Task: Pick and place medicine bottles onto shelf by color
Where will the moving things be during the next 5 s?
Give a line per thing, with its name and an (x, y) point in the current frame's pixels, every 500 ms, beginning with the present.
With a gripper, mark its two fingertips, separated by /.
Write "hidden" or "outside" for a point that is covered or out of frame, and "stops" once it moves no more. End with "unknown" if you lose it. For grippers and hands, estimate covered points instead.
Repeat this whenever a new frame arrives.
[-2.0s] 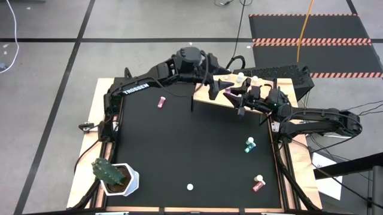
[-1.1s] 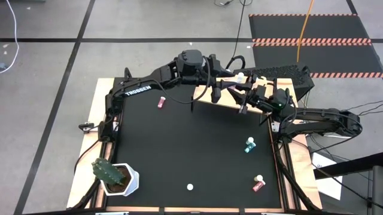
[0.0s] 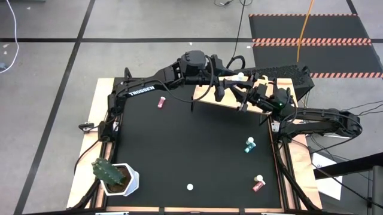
pink bottle with white cap: (233, 81) (233, 80) (230, 73) (227, 73) (226, 81) (225, 82) (224, 77) (226, 80) (227, 80) (226, 77) (226, 76)
robot's left gripper: (237, 74)/(239, 82) (237, 74)/(238, 80) (233, 65)/(235, 69) (231, 69)/(233, 73) (226, 77)/(228, 81) (226, 77)/(228, 81) (227, 72)/(229, 76) (230, 77)/(232, 81) (229, 75)/(231, 79) (228, 75)/(230, 79) (228, 71)/(230, 76)
robot's right gripper: (230, 84)/(231, 80) (228, 85)/(230, 81) (225, 87)/(229, 80) (246, 83)/(251, 76) stops

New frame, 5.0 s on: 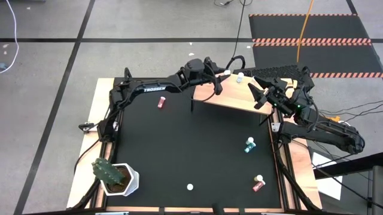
pink bottle with white cap: (226, 76) (228, 84) (229, 88) (227, 84) (227, 82) (228, 85) (228, 88) (226, 86) (224, 81) stops
robot's left gripper: (228, 71)/(230, 76) (233, 83)/(235, 87) (230, 80)/(233, 84) (227, 74)/(230, 78) (228, 76)/(230, 80) (229, 72)/(231, 76) (230, 82)/(232, 86) (227, 82)/(230, 86) (225, 76)/(228, 79) stops

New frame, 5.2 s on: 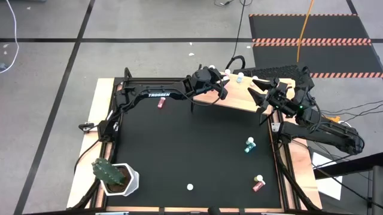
robot's left gripper: (226, 77)/(229, 80) (225, 76)/(228, 79) (228, 75)/(231, 79) (228, 80)/(230, 84) (226, 77)/(229, 81) (226, 77)/(229, 81) (225, 77)/(229, 83) (227, 74)/(232, 81) (206, 58)/(212, 65) (195, 64)/(201, 70) (197, 62)/(201, 69)
robot's right gripper: (248, 88)/(252, 81) (248, 88)/(252, 81) (248, 89)/(251, 81) (248, 89)/(252, 81) (248, 89)/(252, 81) (248, 89)/(252, 81) (248, 89)/(251, 81) (243, 95)/(247, 87) (229, 100)/(231, 97) (227, 95)/(227, 95) (223, 94)/(223, 94)

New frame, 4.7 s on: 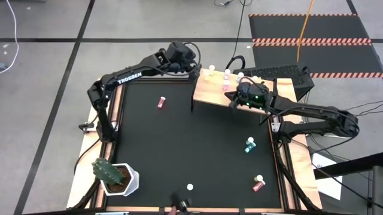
robot's left gripper: (195, 62)/(199, 69) (201, 66)/(204, 73) (201, 68)/(204, 76) (201, 68)/(204, 76) (204, 73)/(205, 80) (204, 72)/(206, 80) (205, 71)/(208, 78) (207, 74)/(209, 81) (207, 75)/(209, 82) (204, 75)/(207, 82) (199, 64)/(202, 72)
robot's right gripper: (224, 93)/(224, 93) (225, 92)/(225, 92) (226, 92)/(226, 92) (227, 90)/(227, 90) (226, 86)/(226, 86) (228, 82)/(228, 82) (229, 81)/(229, 81) (229, 81)/(229, 81) (229, 81)/(229, 81) (225, 87)/(225, 87) (220, 90)/(220, 90)

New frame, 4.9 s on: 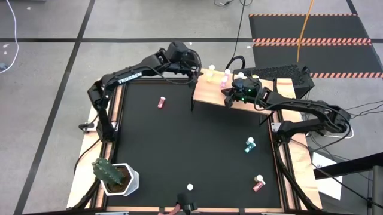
robot's left gripper: (200, 67)/(202, 74) (198, 65)/(200, 73) (197, 65)/(200, 73) (180, 67)/(185, 73) (166, 77)/(172, 81) (162, 84)/(170, 87) (172, 99)/(179, 102) (197, 119)/(202, 126) (223, 134)/(227, 143) (248, 142)/(252, 151) (247, 146)/(251, 154)
robot's right gripper: (221, 90)/(221, 90) (221, 86)/(222, 86) (223, 83)/(223, 83) (229, 80)/(230, 79) (238, 79)/(240, 75) (244, 70)/(246, 65) (242, 100)/(243, 96) (242, 117)/(242, 113) (251, 132)/(255, 130) (257, 139)/(261, 136) (264, 138)/(267, 135)

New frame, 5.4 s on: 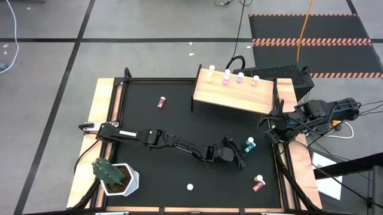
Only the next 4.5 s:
teal bottle with white cap: (250, 148) (250, 147) (251, 146) (252, 145) (253, 145) (253, 148) (254, 146) (257, 126) (263, 100) (264, 80)
robot's left gripper: (245, 145)/(249, 152) (242, 145)/(246, 152) (242, 144)/(245, 149) (244, 140)/(248, 151) (246, 141)/(248, 147) (247, 147)/(248, 151) (250, 145)/(251, 149) (249, 125)/(251, 129) (255, 100)/(257, 103) (259, 81)/(259, 85)
robot's right gripper: (266, 137)/(269, 135) (267, 138)/(270, 136) (267, 138)/(270, 136) (268, 139)/(271, 137) (269, 141)/(272, 138) (268, 140)/(271, 137) (264, 138)/(267, 135) (266, 117)/(264, 112) (291, 89)/(289, 82) (276, 91)/(277, 75)

